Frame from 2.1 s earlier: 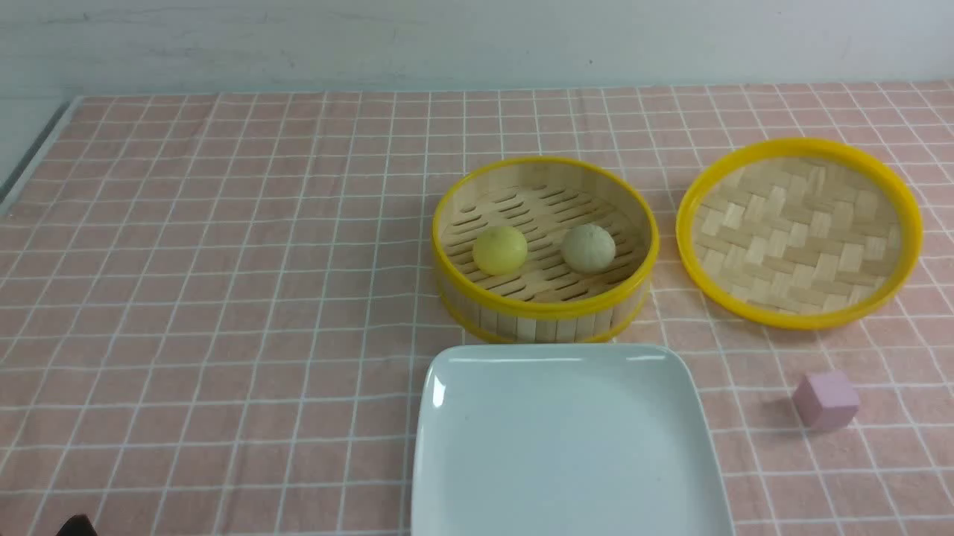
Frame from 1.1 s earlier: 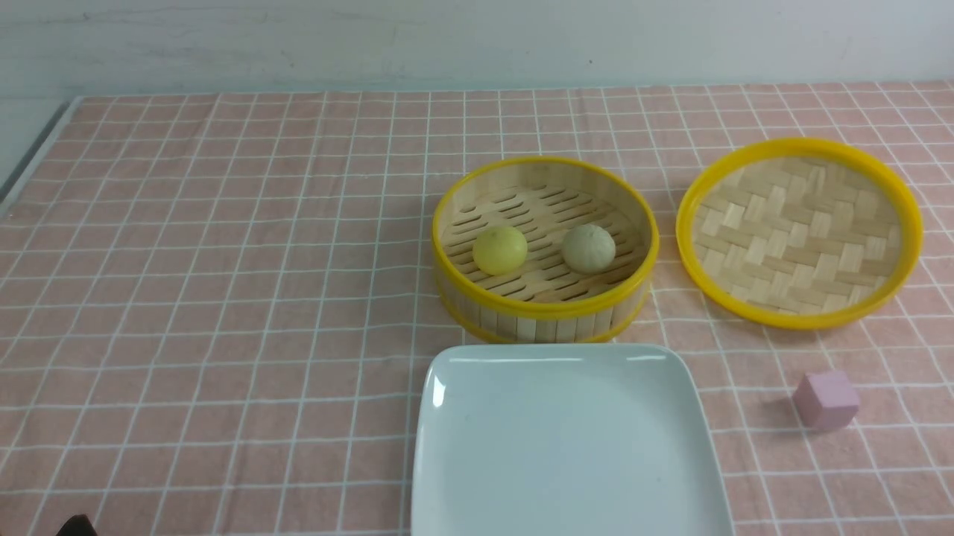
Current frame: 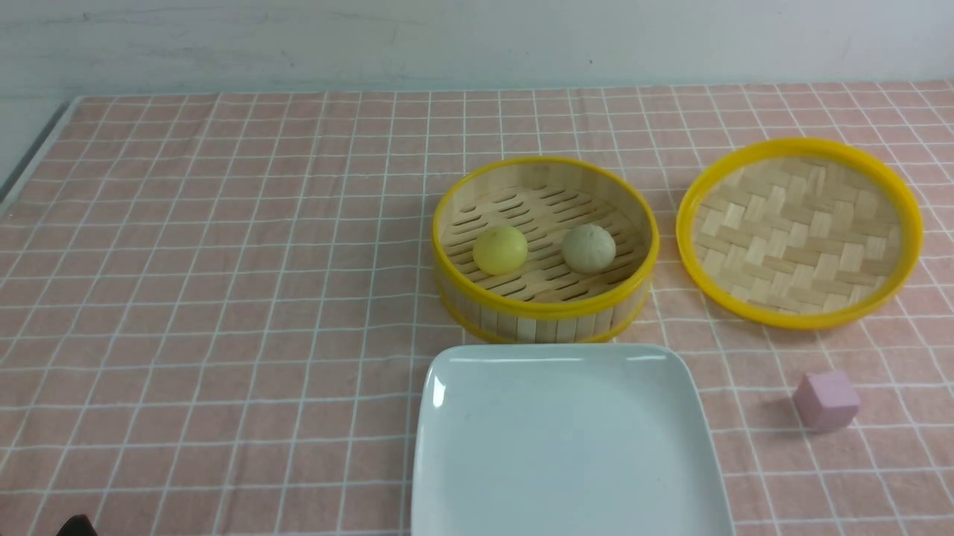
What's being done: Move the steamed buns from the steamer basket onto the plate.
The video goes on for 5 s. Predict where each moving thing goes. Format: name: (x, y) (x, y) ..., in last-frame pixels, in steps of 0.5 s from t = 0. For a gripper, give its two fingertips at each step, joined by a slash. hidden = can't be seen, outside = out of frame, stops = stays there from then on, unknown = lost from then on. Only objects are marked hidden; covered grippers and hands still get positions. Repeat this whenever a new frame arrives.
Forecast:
robot's left gripper: outside/(82, 534) outside/(82, 534) outside/(82, 534) outside/(81, 529) outside/(68, 467) outside/(19, 419) outside outside/(59, 308) (23, 285)/(107, 292) stops
robot's right gripper: outside outside outside outside outside outside outside (775, 87)/(791, 70) (589, 131)/(608, 112) (571, 155)/(593, 136) (580, 215)/(602, 198)

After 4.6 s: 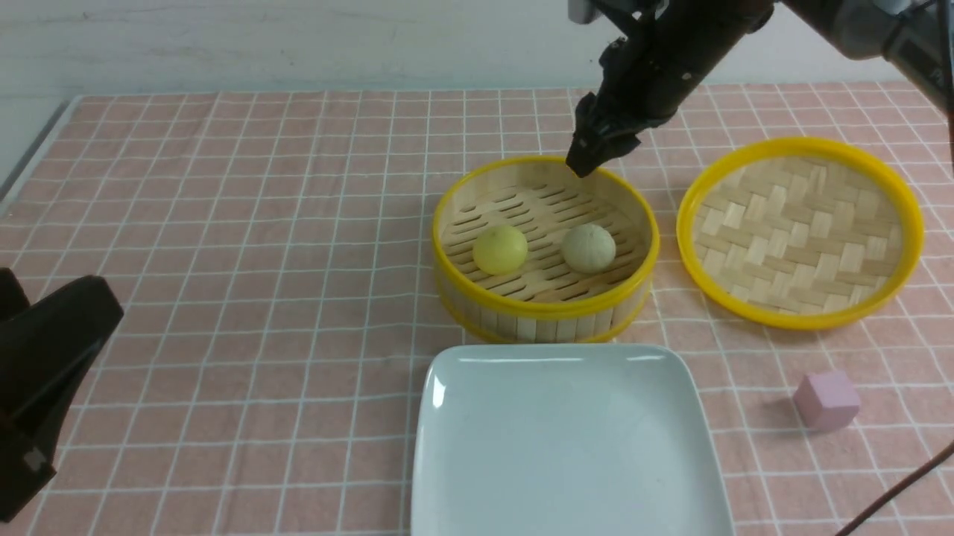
off-white steamed bun: (587, 249) (587, 249) hidden hidden (587, 240) (606, 138) (659, 62) (667, 322) (636, 381) (632, 403) (634, 413)
robot's left gripper: (23, 284)/(107, 293) (23, 284)/(108, 294) (29, 289)/(114, 300) (34, 292)/(118, 304) (35, 293)/(119, 306) (36, 294)/(120, 306) (35, 293)/(121, 308) (36, 293)/(121, 308) (37, 294)/(122, 309) (37, 295)/(123, 310) (89, 320)/(167, 336)
robot's right gripper: (575, 167)/(597, 149) (577, 218)/(600, 200) (588, 256)/(612, 233) (582, 267)/(605, 244) (585, 241)/(586, 239) (615, 125)/(616, 123) (673, 18)/(675, 17) (673, 344)/(674, 342) (639, 381)/(640, 379) (631, 398)/(647, 375) (647, 265)/(685, 216)

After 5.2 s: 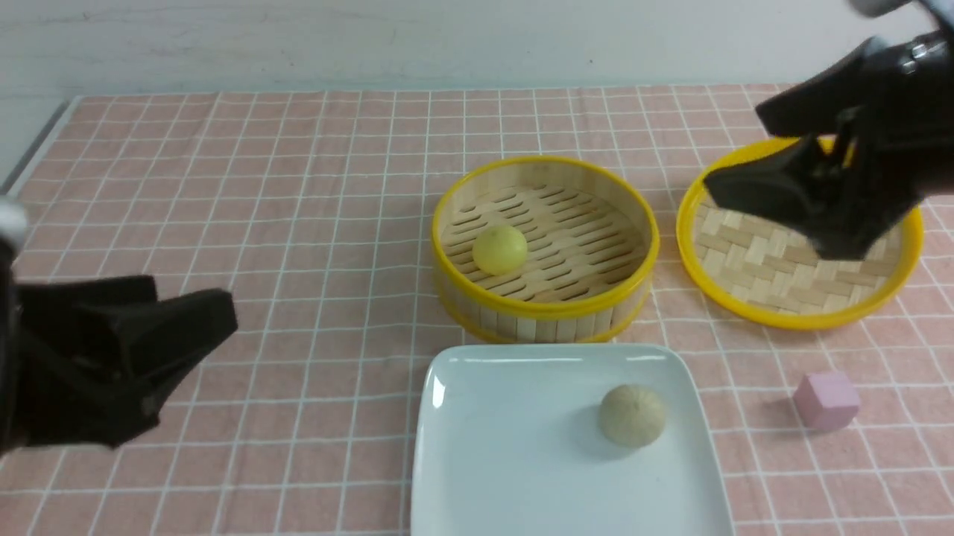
yellow steamed bun: (499, 250) (499, 250) (499, 250) (500, 250) (501, 233) (493, 148) (447, 198) (452, 348) (477, 389) (493, 413) (493, 412)
robot's left gripper: (152, 298)/(221, 314) (312, 158)/(351, 172) (424, 174)/(460, 192) (482, 199)/(517, 231) (481, 225)/(508, 253) (498, 167)/(499, 169) (415, 104)/(417, 105) (452, 320)/(454, 321) (500, 377)/(511, 393) (476, 308)/(508, 344) (291, 107)/(351, 140)
robot's right gripper: (703, 197)/(748, 135) (832, 229)/(878, 148) (838, 258)/(880, 176) (844, 284)/(882, 200) (849, 297)/(884, 215) (852, 289)/(881, 222) (854, 298)/(883, 234) (852, 301)/(880, 237) (855, 319)/(881, 255) (853, 313)/(880, 249) (935, 65)/outside

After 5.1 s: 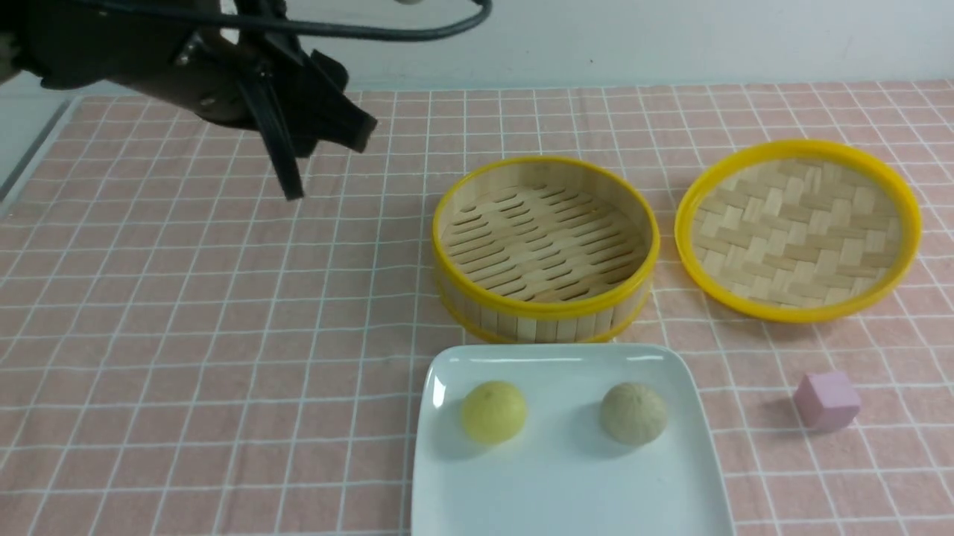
robot's left gripper: (264, 81)/(327, 114) (279, 25)/(345, 57) (282, 20)/(349, 51) (285, 14)/(352, 45) (293, 2)/(360, 33) (293, 3)/(360, 32) (293, 5)/(361, 34) (299, 12)/(366, 39) (283, 34)/(350, 62) (37, 107)/(118, 118) outside

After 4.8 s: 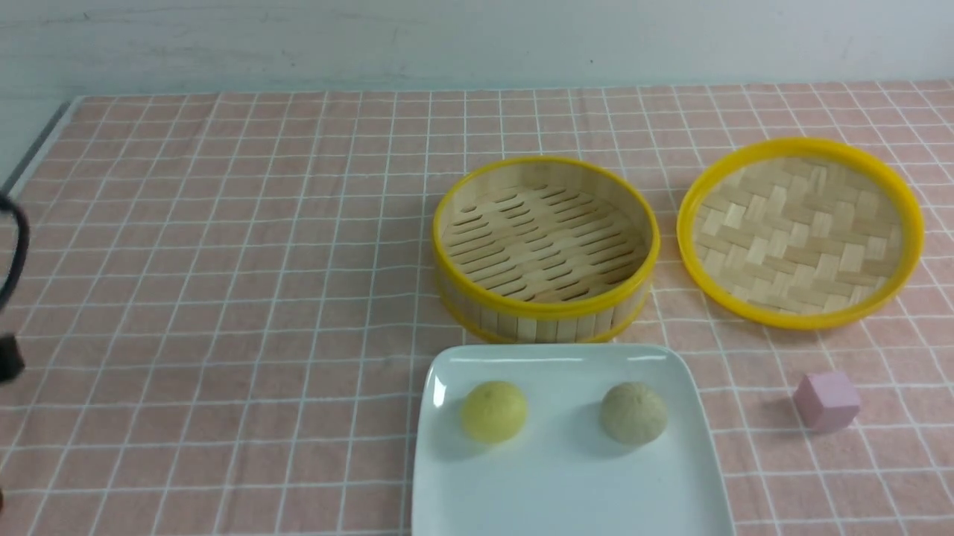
robot's left gripper: outside outside outside outside outside outside outside outside/(40, 517) outside/(40, 517) outside/(42, 532) outside/(43, 534)

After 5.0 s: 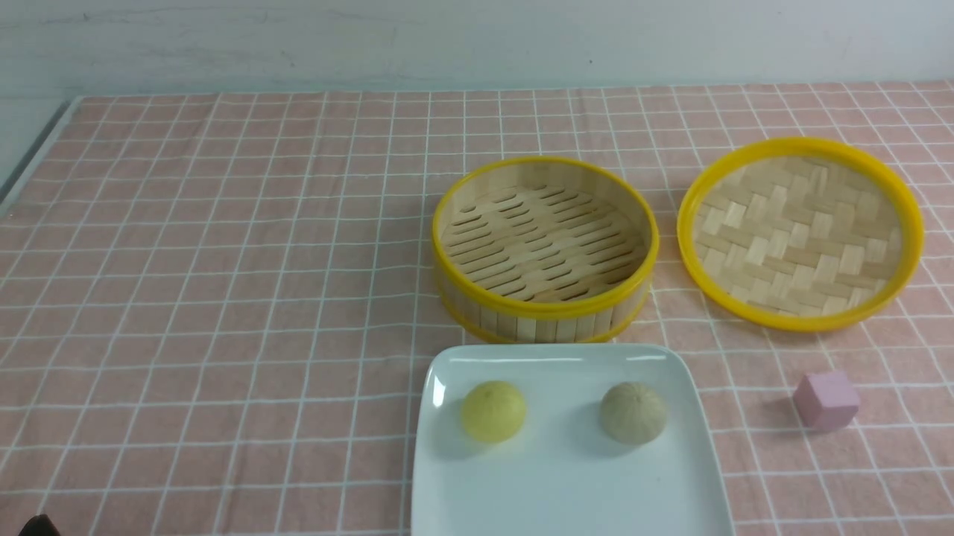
robot's left gripper: outside/(43, 534) outside/(46, 534) outside/(77, 534) outside/(72, 535) stops

